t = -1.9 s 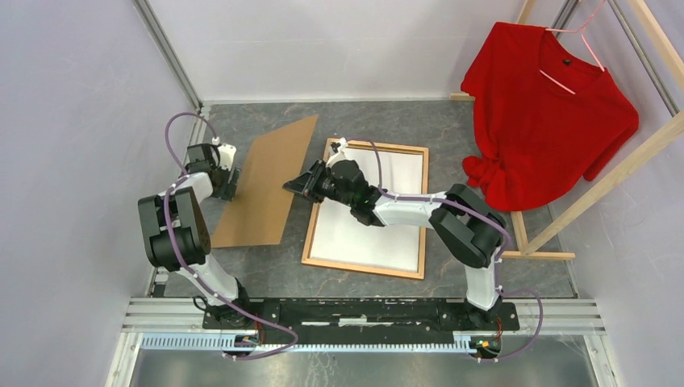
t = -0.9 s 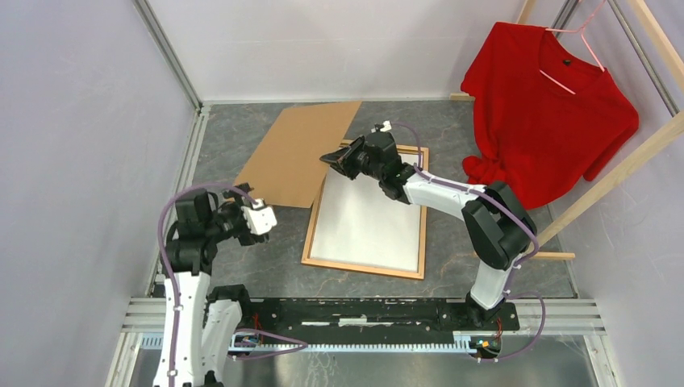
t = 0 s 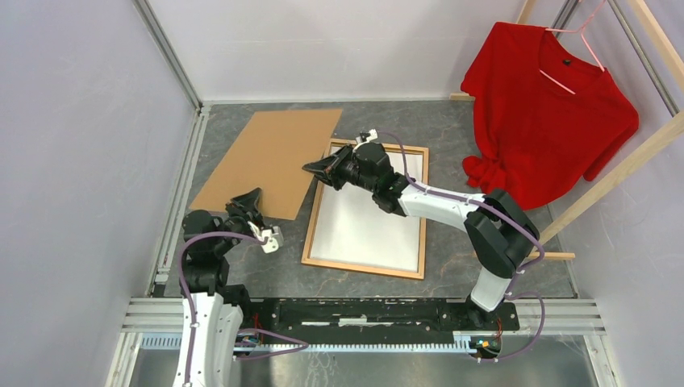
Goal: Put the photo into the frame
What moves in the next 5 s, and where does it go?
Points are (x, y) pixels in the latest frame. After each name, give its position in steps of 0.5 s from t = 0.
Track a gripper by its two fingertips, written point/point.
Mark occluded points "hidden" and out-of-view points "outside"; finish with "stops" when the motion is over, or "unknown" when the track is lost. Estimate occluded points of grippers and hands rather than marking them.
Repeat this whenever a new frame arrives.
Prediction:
brown backing board: (271, 159) (277, 169) (282, 166) (275, 168) (267, 171) (260, 174) (284, 143) (328, 134) (350, 167) (374, 197) (379, 205)
robot's left gripper: (261, 189)/(263, 194) (262, 190)/(262, 190) (262, 183)/(262, 183) (265, 195)/(265, 195) (266, 198)/(266, 198) (255, 167)/(266, 199) (212, 96)/(249, 122) (206, 108)/(242, 122) (223, 147)/(253, 158) (247, 161)/(272, 173) (267, 173)/(289, 187)
robot's right gripper: (304, 169)/(304, 169) (316, 165)/(330, 175) (348, 176)/(359, 143) (337, 195)/(339, 162) (322, 194)/(322, 172) (316, 172)/(316, 172) (322, 154)/(322, 154) (352, 126)/(352, 126) (385, 161)/(385, 161) (414, 190)/(414, 190) (413, 198)/(413, 198)

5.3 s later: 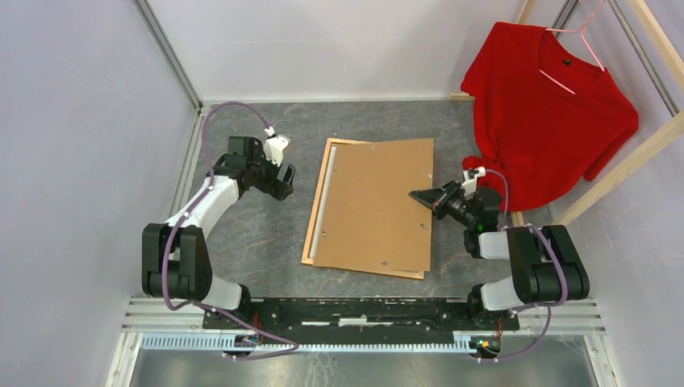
robot's left gripper: (271, 177)/(292, 190) (271, 182)/(292, 196) (270, 186)/(291, 200) (269, 189)/(289, 204) stops
robot's right gripper: (410, 193)/(410, 193) (406, 192)/(406, 192) (406, 190)/(406, 190) (404, 192)/(404, 192) (404, 188)/(404, 188) (402, 190)/(402, 190) (402, 190)/(402, 190) (400, 192)/(400, 192) (390, 188)/(405, 198) (388, 194)/(411, 200) (395, 191)/(421, 194)

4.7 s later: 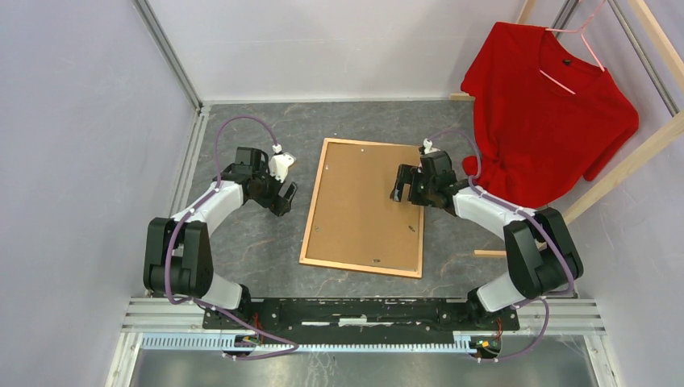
robot's left gripper: (269, 194)/(289, 208) (269, 193)/(289, 208) (295, 200)/(306, 206) (307, 209)/(312, 211) stops
robot's right gripper: (392, 196)/(417, 199) (403, 180)/(431, 183) (358, 210)/(372, 206) (321, 223)/(331, 217) (317, 230)/(325, 224) (313, 234)/(320, 229) (312, 232)/(317, 228) (310, 232)/(315, 228) (308, 230)/(312, 227) (307, 229)/(312, 226) (310, 226)/(316, 223)

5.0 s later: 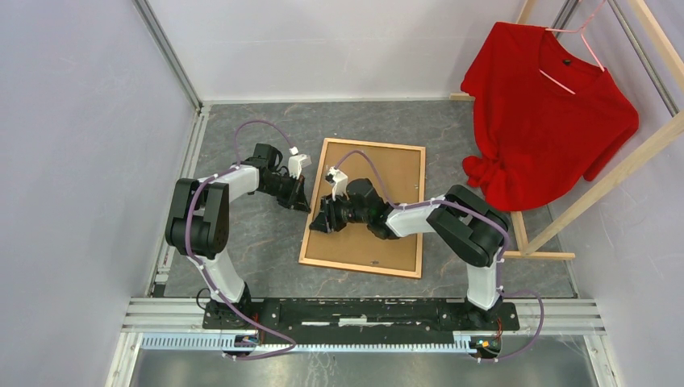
robot's left gripper: (310, 211)/(310, 211) (310, 211)/(310, 211) (310, 211)/(310, 211) (309, 210)/(309, 210) (308, 185)/(311, 186) (314, 180)/(316, 181) stops
robot's right gripper: (310, 227)/(316, 223) (310, 232)/(315, 229) (308, 231)/(313, 228) (306, 230)/(311, 227) (329, 179)/(340, 176) (325, 170)/(335, 169) (322, 168)/(331, 166) (319, 168)/(328, 167) stops

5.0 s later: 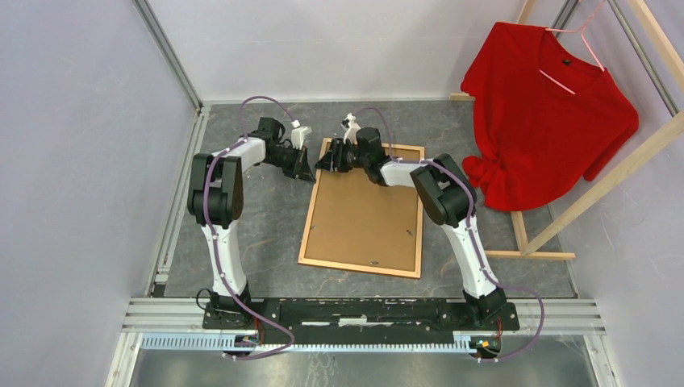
brown backing board: (363, 207) (363, 207) (364, 206) (362, 200) (357, 197) (351, 197) (350, 197) (354, 201) (359, 208) stops
wooden picture frame: (363, 207) (363, 207) (364, 206) (362, 200) (357, 197) (351, 197) (350, 197) (354, 201) (359, 208) stops
robot's left gripper: (315, 181)/(316, 181) (304, 183)/(306, 184) (301, 211)/(305, 215) (315, 229)/(318, 235) (312, 221)/(317, 237) (260, 156)/(266, 159) (272, 178)/(276, 179) (275, 200)/(277, 201) (276, 231)/(280, 235) (281, 202)/(286, 205) (287, 204)/(288, 204)
robot's right gripper: (315, 167)/(323, 166) (338, 144)/(358, 142) (407, 171)/(431, 177) (360, 141)/(383, 143) (356, 137)/(379, 137) (408, 189)/(434, 191) (413, 213)/(436, 219) (408, 190)/(428, 198) (411, 182)/(433, 190) (362, 186)/(386, 185) (296, 212)/(315, 208)

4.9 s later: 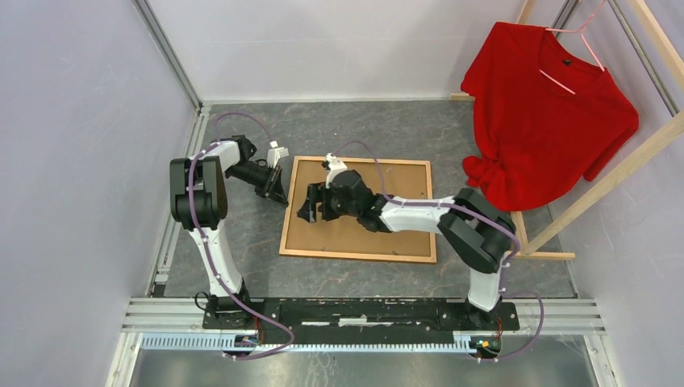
robot's right gripper: (299, 212)/(318, 208) (286, 218)/(304, 215) (283, 217)/(300, 214) (283, 214)/(300, 212) (283, 211)/(298, 209) (281, 210)/(296, 208) (281, 211)/(295, 208) (279, 211)/(292, 209) (310, 175)/(326, 173) (327, 167)/(344, 166) (325, 164)/(341, 164)

